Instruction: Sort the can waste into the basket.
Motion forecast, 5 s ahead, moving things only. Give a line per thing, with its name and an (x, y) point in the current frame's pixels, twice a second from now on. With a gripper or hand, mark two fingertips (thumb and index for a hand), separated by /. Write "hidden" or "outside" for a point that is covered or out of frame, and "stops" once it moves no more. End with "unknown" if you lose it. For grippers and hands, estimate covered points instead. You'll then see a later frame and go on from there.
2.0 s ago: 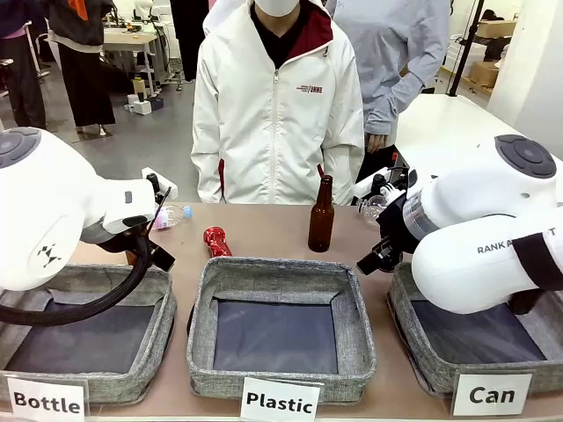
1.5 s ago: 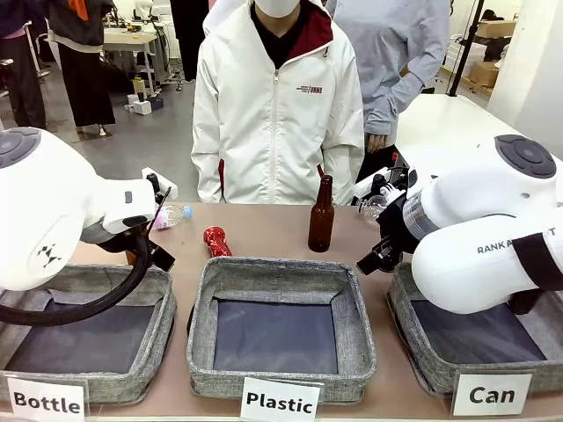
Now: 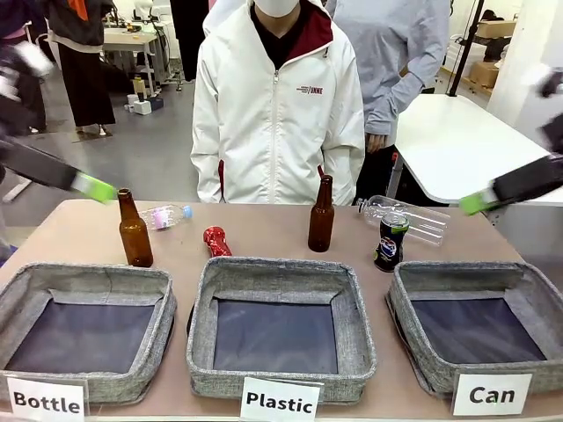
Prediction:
large clear plastic bottle: (406, 219) (406, 219) (406, 219) (406, 219) (406, 219) (406, 219) (409, 204) (408, 144) (341, 190) (280, 290) (277, 313)
hand on the right: outside outside outside outside (340, 200)/(349, 206) (377, 186)/(401, 191) (386, 199)/(428, 198) (377, 157)/(418, 163) (327, 188)/(350, 211) (283, 272)/(295, 294) (323, 175)/(329, 175)
robot's left gripper: (107, 197)/(97, 191) outside outside outside outside (114, 192)/(74, 188) (153, 207)/(114, 197) (186, 222)/(139, 216) (194, 208)/(147, 210) (22, 270)/outside outside
robot's right gripper: (486, 208)/(465, 206) outside outside outside stops

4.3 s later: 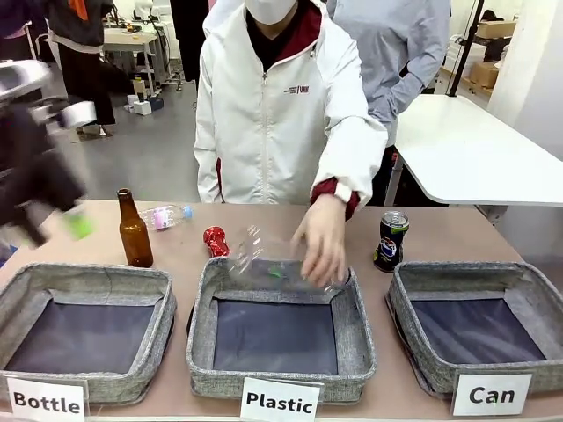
large clear plastic bottle: (283, 266) (277, 313) (277, 314) (278, 321) (279, 324) (279, 324) (279, 324) (279, 324) (279, 324) (279, 324) (279, 329)
small plastic bottle with blue cap: (163, 217) (163, 217) (163, 217) (163, 217) (163, 217) (163, 217) (163, 217) (166, 211) (185, 182) (234, 201) (280, 267)
hand on the left: outside outside outside outside outside (209, 190)/(195, 195) (185, 205)/(160, 204) (175, 216)/(144, 209) (201, 184)/(166, 186) (243, 197)/(230, 206) (279, 253)/(284, 264)
hand on the right: (294, 245)/(304, 277) (289, 258)/(300, 265) (356, 93)/(358, 85) outside outside outside outside outside outside outside outside
robot's left gripper: (93, 231)/(55, 238) outside (48, 277)/(13, 288) (195, 247)/(141, 243) (246, 208)/(197, 211) (250, 206)/(203, 207) (243, 213)/(199, 215) (190, 139)/(156, 161) outside outside outside

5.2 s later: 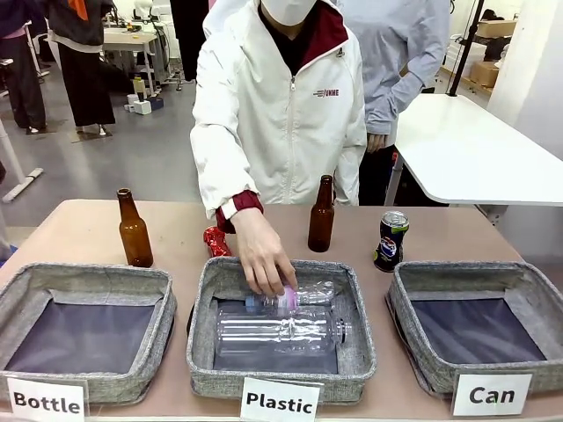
large clear plastic bottle: (280, 332) (280, 338) (281, 345) (281, 351) stops
small plastic bottle with blue cap: (293, 298) (293, 304) (293, 310) (293, 316) stops
brown glass bottle: (321, 218) (321, 218) (321, 218) (321, 218) (321, 218) (321, 218) (321, 218) (321, 218) (315, 207) (289, 180) (250, 166)
hand on the left: (289, 280)/(296, 289) outside outside outside outside outside outside outside (230, 202)/(221, 208) (249, 190)/(246, 198) (249, 169)/(246, 187)
hand on the right: outside outside outside outside outside outside (324, 210)/(332, 217) (312, 223)/(328, 231) (302, 219)/(314, 228) (287, 187)/(286, 198) (275, 165)/(270, 177)
robot's left gripper: outside (98, 146)/(69, 191) (43, 145)/(11, 191) outside (111, 145)/(74, 188) (208, 175)/(160, 195) (228, 184)/(184, 196) (230, 183)/(188, 195) (231, 195)/(191, 209) (217, 167)/(186, 197) (130, 100)/(82, 131)

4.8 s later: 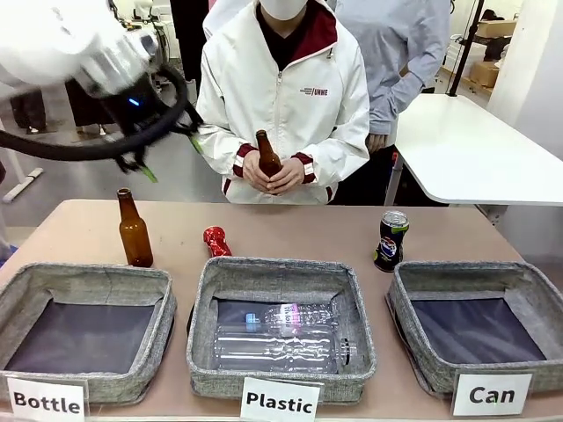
brown glass bottle: (270, 164) (220, 169) (143, 276) (125, 323) (111, 324) (103, 322) stops
hand on the left: (268, 178)/(272, 187) (221, 157)/(208, 186) (164, 267)/(125, 275) (147, 311)/(106, 318) (233, 210)/(225, 219) (266, 158)/(270, 166) (266, 158)/(270, 165) (266, 157)/(270, 164) (273, 161)/(277, 168) (260, 181)/(259, 189) outside
hand on the right: (275, 167)/(270, 180) (275, 162)/(269, 171) (280, 155)/(274, 168) (279, 155)/(275, 171) (276, 163)/(267, 181) (267, 167)/(257, 186) (267, 167)/(256, 186) (267, 167)/(256, 186) (295, 190)/(294, 202) (311, 204)/(318, 212) outside
robot's left gripper: (195, 149)/(152, 175) outside outside outside outside (168, 165)/(118, 183) (205, 178)/(157, 182) (228, 171)/(184, 175) (252, 191)/(213, 191) (248, 197)/(209, 198) (248, 219)/(210, 215)

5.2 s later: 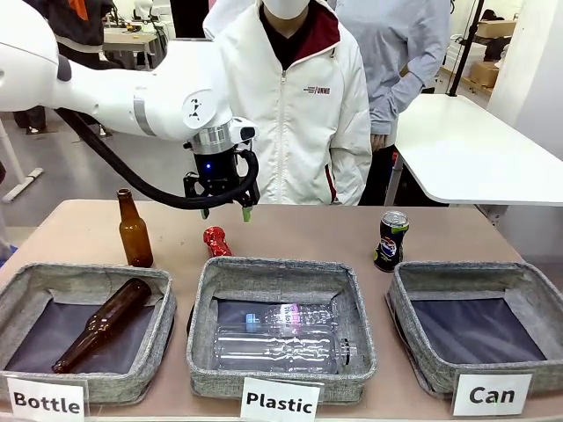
brown glass bottle: (106, 324) (106, 324) (106, 324) (106, 324) (106, 324) (106, 324) (108, 324) (114, 324) (118, 325) stops
brown glass bottle: (134, 232) (134, 232) (134, 232) (118, 254) (98, 282) (78, 310) (70, 326) (79, 326) (84, 327) stops
hand on the left: outside (194, 185)/(179, 193) (153, 245)/(110, 233) (133, 257)/(103, 256) (110, 269)/(82, 273) (88, 282)/(62, 290) (130, 245)/(114, 255) (250, 157)/(251, 165) (273, 155)/(277, 162) stops
robot's left gripper: (247, 221)/(210, 217) (248, 219)/(210, 217) (259, 179)/(222, 188) (257, 158)/(219, 170) (257, 158)/(219, 170) (244, 141)/(209, 159) (143, 154)/(119, 169) (0, 150)/outside (32, 166)/(12, 195) (180, 152)/(135, 166) (220, 184)/(178, 184)

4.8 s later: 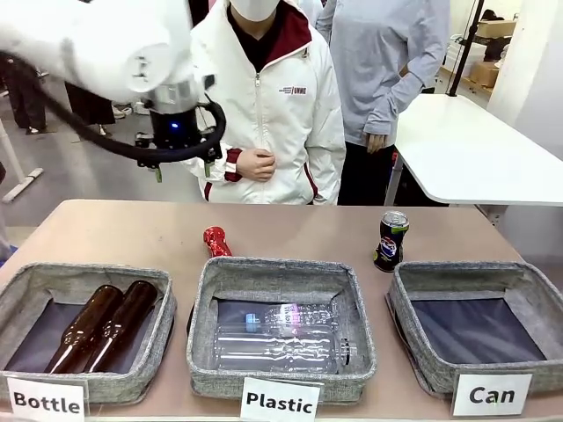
hand on the left: (272, 154)/(274, 161) (281, 158)/(284, 164) (252, 183)/(250, 191) outside outside outside outside outside outside outside outside
robot's left gripper: (208, 175)/(163, 179) (253, 192)/(213, 190) (242, 207)/(206, 200) (245, 218)/(208, 217) (245, 219)/(208, 218) (245, 217)/(209, 222) (241, 232)/(206, 243) (237, 235)/(203, 249) (238, 244)/(206, 260) (232, 248)/(214, 257) (229, 250)/(215, 256)

